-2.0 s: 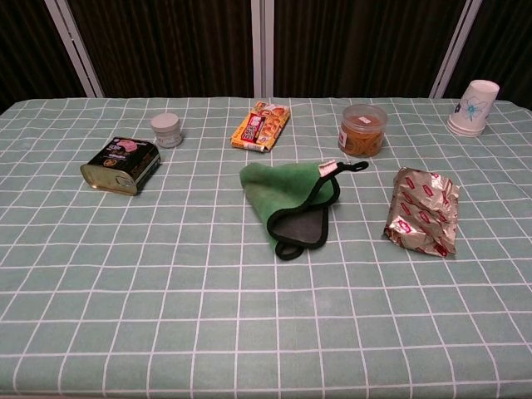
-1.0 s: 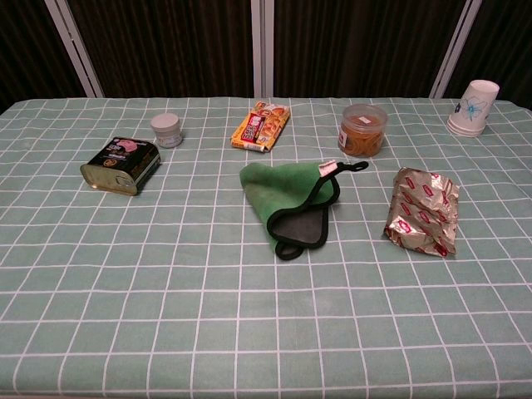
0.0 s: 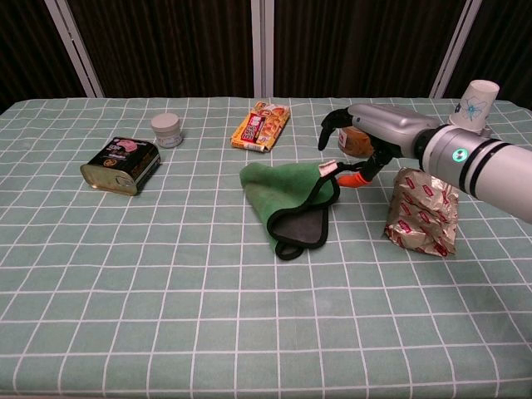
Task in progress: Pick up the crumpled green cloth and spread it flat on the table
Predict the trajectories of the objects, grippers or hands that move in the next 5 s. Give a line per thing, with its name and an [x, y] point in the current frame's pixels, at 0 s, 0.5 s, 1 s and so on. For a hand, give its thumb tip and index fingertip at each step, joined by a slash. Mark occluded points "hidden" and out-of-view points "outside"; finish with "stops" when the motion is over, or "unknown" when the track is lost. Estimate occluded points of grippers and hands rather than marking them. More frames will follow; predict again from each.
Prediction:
green cloth with black trim: [293, 202] [290, 198] [281, 178] [238, 138] [215, 105] [197, 112] [186, 117] [180, 118] [177, 116] [185, 113] [194, 110]
left robot hand: outside outside outside [108, 128]/[127, 84] [122, 115]/[159, 85] [126, 127]/[165, 84] [129, 141]/[173, 102] [130, 158]/[179, 126] [158, 160]/[173, 150] [155, 165]/[175, 165] [146, 157]/[159, 150]
right robot hand: [338, 180]/[320, 150] [316, 167]/[304, 151] [274, 106]/[259, 86] [229, 60]/[216, 33] outside [167, 41]/[156, 18] [164, 45]/[152, 23] [155, 47]/[145, 25] [151, 33]/[143, 12] [171, 27]/[162, 5] [198, 20]/[188, 1]

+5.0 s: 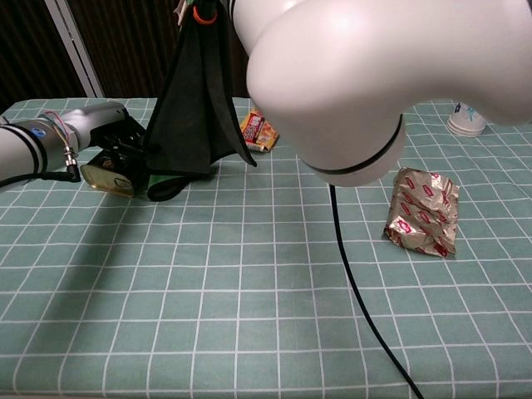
green cloth with black trim: [194, 110] [213, 98] [222, 86] [212, 55] [214, 121] [234, 161] [244, 209] [241, 230] [245, 254] [245, 260] [247, 262]
left robot hand: [146, 157]/[159, 150] [112, 114]/[125, 101] [100, 62]/[110, 50] [93, 17]/[106, 7] [105, 107]/[115, 93] [119, 174]/[127, 159] [125, 229]/[108, 219] [127, 297]/[156, 254] [130, 286]/[165, 232] [112, 242]/[150, 185] [74, 194]/[104, 138]
right robot hand: [198, 20]/[188, 1] [254, 4]/[241, 0] [291, 4]/[274, 0] outside [287, 83]/[285, 65] [321, 122]/[320, 105] [327, 195]/[322, 178] [343, 245]/[327, 228] [350, 294]/[317, 252] [374, 279]/[323, 187] [373, 262]/[318, 166]

